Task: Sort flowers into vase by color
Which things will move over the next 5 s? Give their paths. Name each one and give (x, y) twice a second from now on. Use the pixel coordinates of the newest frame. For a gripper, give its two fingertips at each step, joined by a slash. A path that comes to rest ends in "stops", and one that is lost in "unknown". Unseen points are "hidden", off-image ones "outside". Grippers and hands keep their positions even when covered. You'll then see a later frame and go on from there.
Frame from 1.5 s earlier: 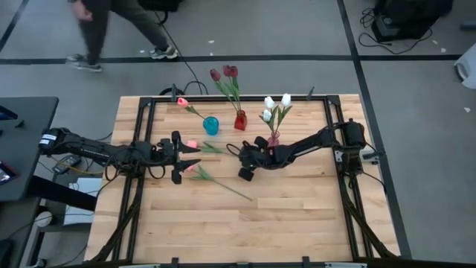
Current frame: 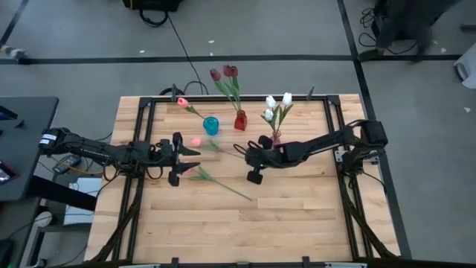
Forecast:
pink tulip: (222, 151) (223, 154) (225, 158) (225, 159) (226, 159) (229, 158) (221, 150) (210, 152) (205, 157) stops
robot's left gripper: (200, 153)/(200, 163) (202, 163)/(200, 172) (208, 167)/(207, 175) (208, 164)/(207, 173) (208, 165)/(207, 174) (208, 167)/(205, 175) (208, 168)/(205, 176) (219, 162)/(218, 171) (224, 161)/(223, 170) (223, 160)/(223, 168) (225, 165)/(224, 165)
robot's right gripper: (248, 160)/(248, 160) (246, 155)/(246, 155) (234, 167)/(235, 164) (225, 167)/(227, 162) (228, 162)/(230, 156) (231, 159)/(231, 159) (234, 149)/(234, 149) (221, 154)/(221, 154) (215, 162)/(216, 161) (214, 165)/(214, 165) (215, 165)/(215, 164)

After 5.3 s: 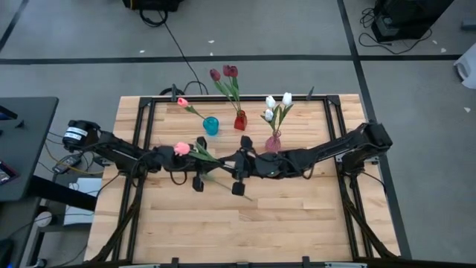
pink tulip: (206, 158) (197, 149) (190, 138) (191, 128) (192, 122) (193, 121) (198, 121) (198, 121) (198, 121) (203, 119) (204, 118)
robot's left gripper: (225, 163)/(225, 163) (216, 155)/(216, 155) (207, 140)/(207, 140) (201, 128)/(201, 128) (200, 122)/(201, 122) (201, 121)/(201, 121) (205, 122)/(205, 122) (206, 122)/(206, 122) (206, 120)/(206, 120) (207, 119)/(207, 119) (209, 118)/(210, 120)
robot's right gripper: (217, 166)/(218, 160) (234, 155)/(236, 147) (250, 148)/(252, 142) (251, 152)/(253, 145) stops

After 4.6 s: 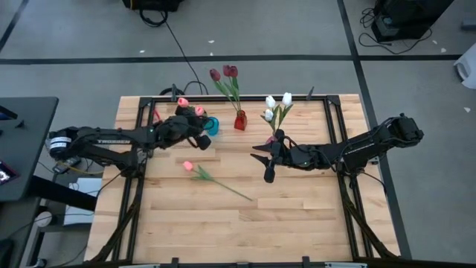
pink tulip: (213, 180) (213, 180) (213, 180) (213, 180) (213, 180) (212, 180) (209, 181) (206, 172) (203, 161) (201, 160) (193, 155)
robot's left gripper: (209, 119)/(209, 119) (208, 117)/(211, 121) (201, 121)/(206, 128) (200, 132)/(205, 140) (205, 156)/(208, 166) (203, 161)/(205, 172) (199, 160)/(201, 170) (201, 161)/(202, 171) (211, 162)/(212, 171) (214, 160)/(215, 170) (213, 163)/(213, 163)
robot's right gripper: (250, 154)/(253, 148) (250, 155)/(253, 148) (251, 161)/(253, 154) (248, 172)/(249, 165) (230, 193)/(231, 186) (219, 189)/(221, 183) (217, 184)/(218, 180) (223, 172)/(223, 171) (222, 166)/(222, 165) (219, 169)/(219, 169) (221, 171)/(223, 167)

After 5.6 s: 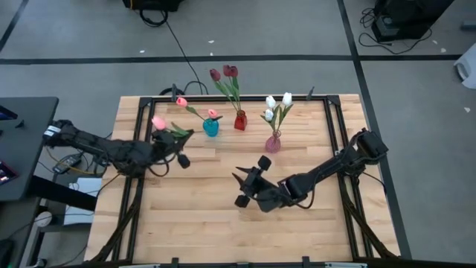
pink tulip: (178, 132) (185, 121) (196, 115) (199, 113) (205, 117) stops
robot's left gripper: (193, 131)/(193, 131) (195, 121)/(195, 121) (204, 119)/(204, 119) (205, 115)/(207, 118) (195, 119)/(199, 126) (187, 123)/(191, 130) (175, 123)/(179, 130) (180, 134)/(182, 142) (184, 137)/(186, 144) stops
robot's right gripper: (233, 174)/(236, 168) (234, 172)/(238, 167) (235, 172)/(238, 166) (246, 157)/(249, 151) (264, 151)/(267, 146) (281, 144)/(282, 139) (290, 140)/(291, 135) (293, 135)/(295, 131) stops

